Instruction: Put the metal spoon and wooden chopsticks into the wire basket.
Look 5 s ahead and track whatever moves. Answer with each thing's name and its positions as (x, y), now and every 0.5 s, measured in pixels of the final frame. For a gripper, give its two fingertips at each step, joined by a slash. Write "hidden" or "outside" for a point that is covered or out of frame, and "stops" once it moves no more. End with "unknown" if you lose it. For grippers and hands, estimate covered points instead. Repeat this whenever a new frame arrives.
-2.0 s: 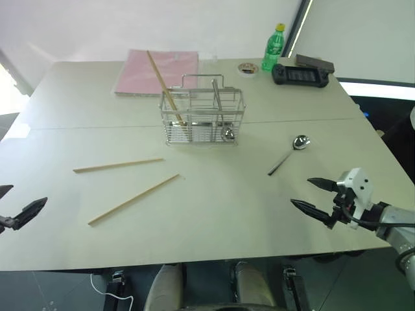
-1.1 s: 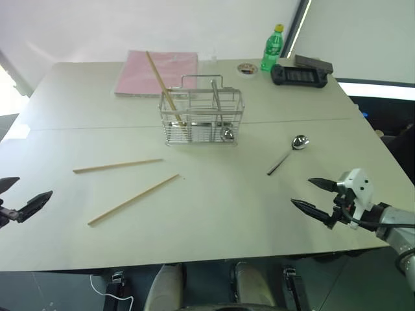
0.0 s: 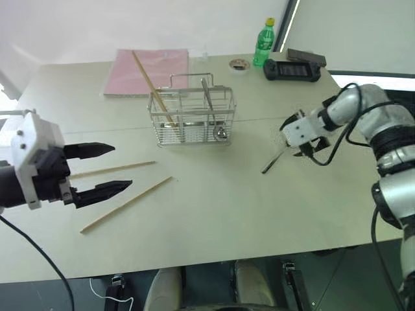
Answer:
metal spoon: (283, 151) (278, 150) (277, 150) (270, 153) (236, 76) (223, 66) (215, 109) (215, 111) stops
left gripper: (115, 148)/(133, 181) (113, 153)/(130, 189) (118, 147)/(137, 183) (121, 137)/(140, 172) (110, 126)/(130, 157) (110, 126)/(129, 157) (106, 130)/(124, 161) (101, 130)/(118, 161) (127, 153)/(139, 178) (144, 161)/(157, 183) (157, 170)/(164, 193)
right gripper: (280, 130)/(293, 155) (267, 136)/(285, 157) (276, 146)/(281, 151) (274, 148)/(278, 152) (230, 89)/(230, 92) (222, 61)/(218, 67) (226, 87)/(218, 100) (261, 102)/(257, 122) (260, 148)/(256, 167) (263, 155)/(257, 172) (263, 160)/(255, 176)

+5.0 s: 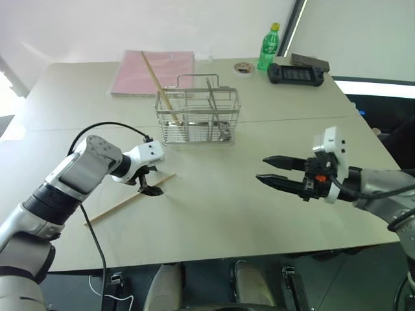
metal spoon: (218, 111) (218, 111) (218, 111) (224, 112) (224, 112) (222, 112) (224, 112) (220, 111) (227, 111) (217, 111) (219, 111)
wooden chopstick: (130, 200) (127, 196) (125, 136) (132, 53) (156, 48) (170, 57) (167, 86) (162, 86) (169, 83) (160, 86) (168, 87)
wooden chopstick: (115, 165) (115, 165) (115, 165) (121, 163) (121, 163) (119, 164) (121, 163) (116, 165) (121, 162) (113, 165) (125, 128)
left gripper: (157, 170)/(164, 193) (156, 182)/(159, 185) (133, 110)/(135, 112) (117, 3)/(120, 6) (142, 0)/(145, 0) (167, 24)/(170, 26) (158, 43)/(182, 45) (98, 79)/(118, 103) (135, 146)/(134, 172) (144, 157)/(140, 181) (144, 112)/(142, 128)
right gripper: (263, 160)/(255, 176) (265, 167)/(259, 185) (265, 168)/(260, 186) (264, 163)/(259, 181) (265, 164)/(258, 181) (270, 155)/(262, 172) (274, 142)/(265, 157) (271, 143)/(262, 158) (270, 141)/(261, 157) (274, 144)/(265, 157) (274, 142)/(265, 155)

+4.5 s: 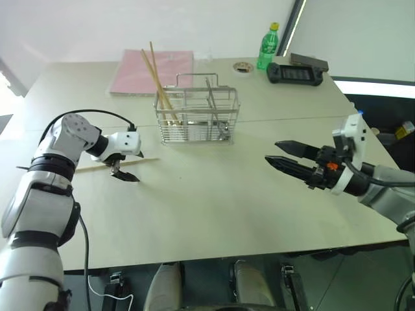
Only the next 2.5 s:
wooden chopstick: (160, 86) (168, 87) (176, 89) (181, 89) stops
wooden chopstick: (113, 165) (125, 128) (136, 91) (153, 51) (164, 53) (171, 78)
left gripper: (144, 157)/(140, 181) (144, 112)/(142, 128) (144, 68)/(145, 76) (151, 14)/(154, 16) (156, 8)/(161, 8) (162, 39)/(174, 42)
right gripper: (274, 144)/(265, 157) (274, 142)/(265, 155) (274, 139)/(265, 153) (274, 139)/(265, 152) (276, 139)/(266, 152) (281, 131)/(270, 144)

